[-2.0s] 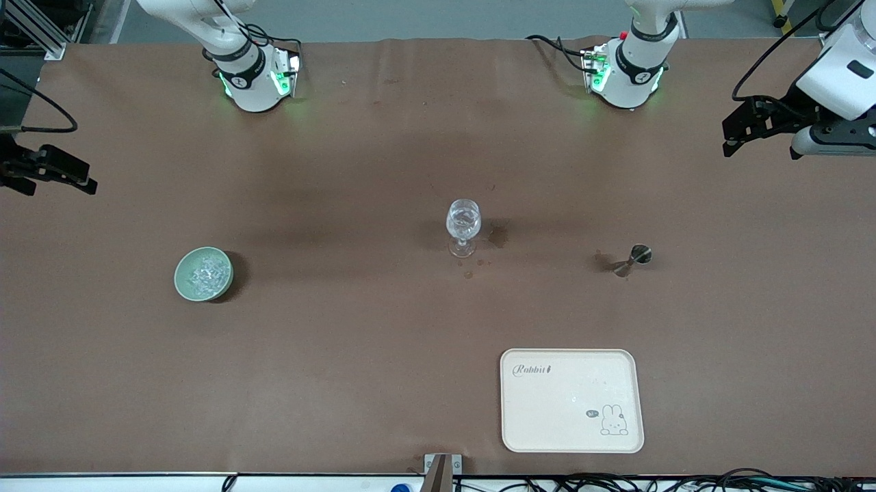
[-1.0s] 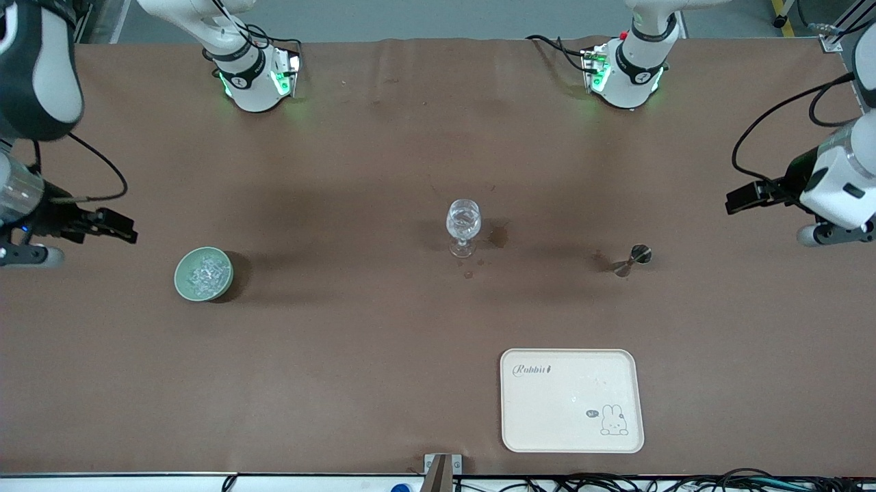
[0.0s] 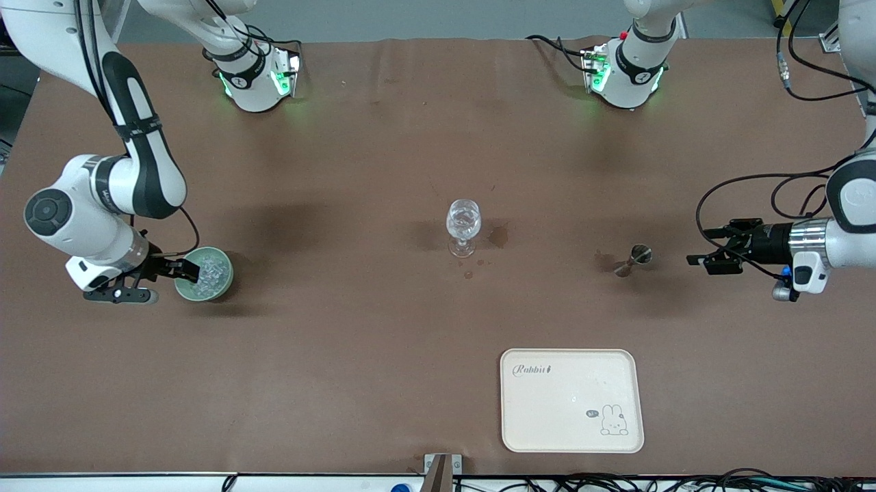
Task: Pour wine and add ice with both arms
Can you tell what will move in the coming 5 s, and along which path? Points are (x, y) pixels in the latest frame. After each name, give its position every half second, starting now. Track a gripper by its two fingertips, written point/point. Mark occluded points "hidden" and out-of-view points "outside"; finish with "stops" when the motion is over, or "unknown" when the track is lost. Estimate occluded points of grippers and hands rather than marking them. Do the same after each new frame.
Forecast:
steel jigger: (634, 260) (634, 260) (634, 260) (634, 260) (634, 260) (633, 260) (629, 260) (620, 260) (607, 260) (574, 251) (535, 231)
clear ice cube: (211, 272) (211, 272) (211, 272) (211, 272) (211, 272) (208, 274) (192, 275) (151, 266) (110, 253) (77, 225) (67, 208)
robot's left gripper: (689, 259)/(704, 235) (670, 274)/(675, 242) (651, 277)/(654, 247) (640, 278)/(643, 249) (630, 276)/(632, 251) (626, 272)/(629, 249) (624, 269)/(626, 251) (623, 266)/(623, 258) (599, 269)/(600, 261) (567, 262)/(568, 253) (534, 239)/(535, 230)
robot's right gripper: (152, 279)/(191, 280) (168, 279)/(202, 280) (181, 276)/(211, 277) (188, 271)/(215, 272) (193, 270)/(210, 271) (192, 273)/(206, 274) (189, 277)/(199, 278) (167, 274)/(178, 274) (96, 247)/(110, 247) (69, 219)/(84, 218) (59, 200)/(74, 200)

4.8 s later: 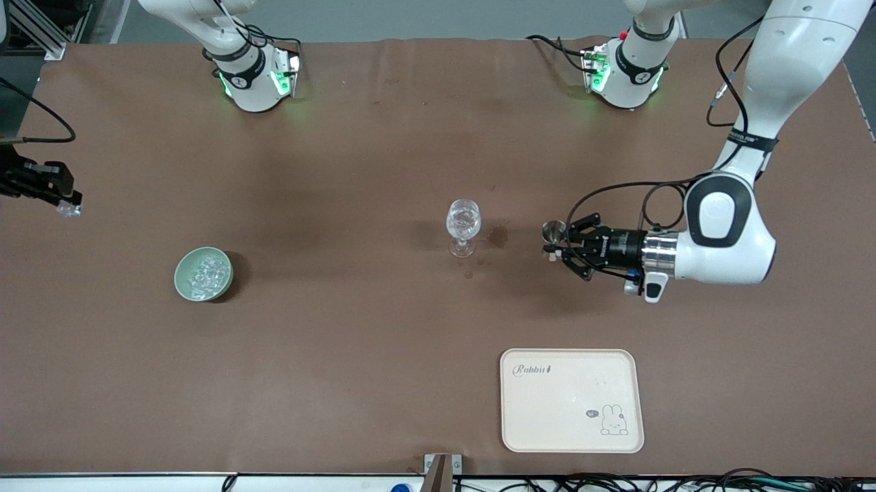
steel jigger: (552, 239) (514, 220) (501, 215) (489, 210) (481, 207) (477, 207) (473, 206) (473, 207) (474, 208) (474, 210) (479, 219)
robot's left gripper: (546, 248)/(548, 239) (510, 229)/(512, 220) (498, 219)/(500, 210) (494, 217)/(495, 208) (491, 217)/(492, 208) (491, 215)/(492, 206) (490, 214)/(491, 205) (492, 215)/(493, 207) (493, 217)/(494, 208) (497, 221)/(497, 213) (492, 225)/(493, 216)

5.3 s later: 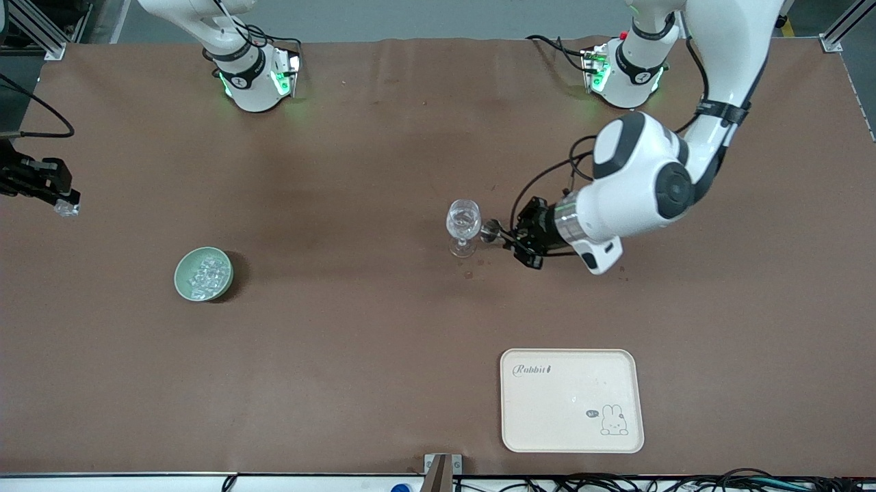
steel jigger: (490, 232) (554, 293) (585, 338) (593, 369) (602, 375) stops
clear ice cube: (66, 208) (87, 210) (191, 212) (319, 213) (406, 202) (455, 203) (463, 209) (463, 212) stops
robot's left gripper: (506, 246)/(507, 237) (553, 306)/(552, 295) (579, 352)/(577, 342) (589, 377)/(586, 367) (596, 386)/(592, 378) (601, 390)/(595, 378) (623, 405)/(603, 366) (666, 353)/(666, 315) (693, 302)/(714, 269) (707, 270)/(753, 252) (725, 235)/(786, 226)
robot's right gripper: (59, 201)/(74, 200) (72, 202)/(88, 202) (189, 210)/(203, 213) (315, 206)/(328, 210) (412, 190)/(424, 194) (450, 196)/(461, 199) (456, 203)/(467, 206) (458, 202)/(470, 206) (451, 199)/(480, 208) (383, 203)/(420, 215) (199, 251)/(239, 264)

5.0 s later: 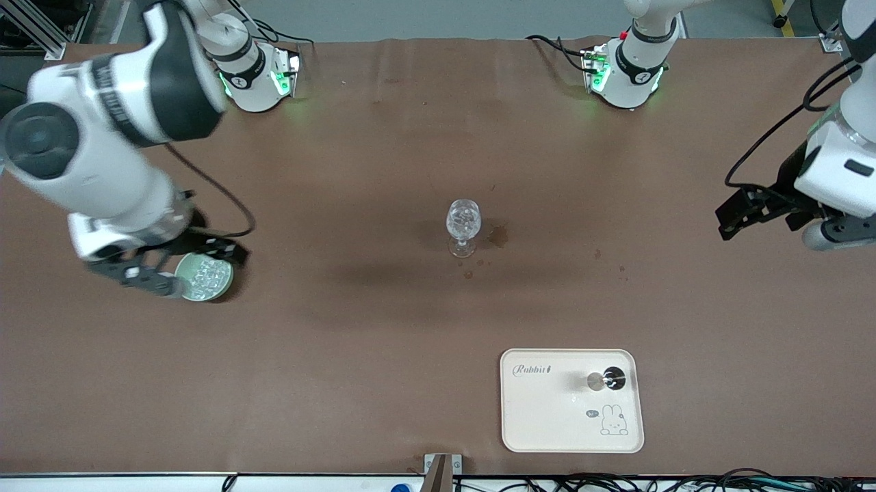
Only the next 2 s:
robot's left gripper: (725, 235)/(785, 227) (741, 183)/(804, 179) (737, 154)/(797, 151) (735, 152)/(795, 149) (729, 152)/(788, 150)
robot's right gripper: (203, 250)/(242, 263) (65, 252)/(107, 262) (50, 225)/(93, 231) (47, 198)/(95, 197) (10, 195)/(70, 193)

